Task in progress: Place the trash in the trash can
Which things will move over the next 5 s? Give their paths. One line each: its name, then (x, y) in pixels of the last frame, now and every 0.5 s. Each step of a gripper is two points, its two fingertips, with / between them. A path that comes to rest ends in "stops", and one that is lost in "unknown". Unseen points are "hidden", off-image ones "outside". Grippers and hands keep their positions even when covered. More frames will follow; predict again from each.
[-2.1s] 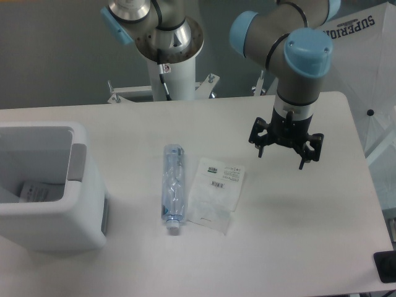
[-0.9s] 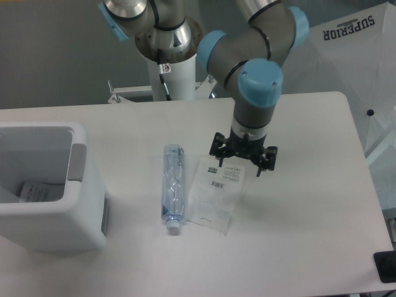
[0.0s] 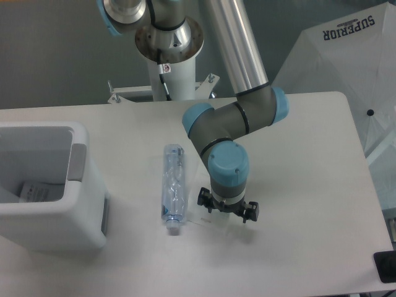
white plastic wrapper: (216, 194) (216, 194) (222, 200) (219, 226) (191, 234) (142, 218) (58, 167) (27, 159) (34, 176) (41, 193) (41, 195)
gripper: (245, 221)/(213, 212) (219, 220)/(214, 218) (217, 221)/(217, 221) (222, 223)/(222, 223) (207, 220)/(207, 220) (142, 173)/(142, 173) (57, 109)/(57, 109) (7, 95)/(7, 95) (28, 109)/outside (88, 152)/(38, 127) (189, 187)/(144, 176)

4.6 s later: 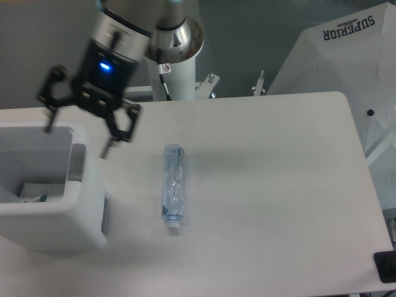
clear plastic bottle: (173, 188) (173, 188) (173, 188) (173, 188) (173, 188) hidden hidden (174, 188) (161, 183) (92, 159) (30, 155)
gripper: (100, 157)/(51, 133) (193, 191)/(149, 181) (210, 218)/(173, 216) (202, 224)/(166, 225) (192, 226)/(159, 224) (186, 230)/(166, 228) (175, 228)/(174, 228) (181, 232)/(181, 232) (165, 217)/(165, 217) (82, 171)/(82, 171) outside

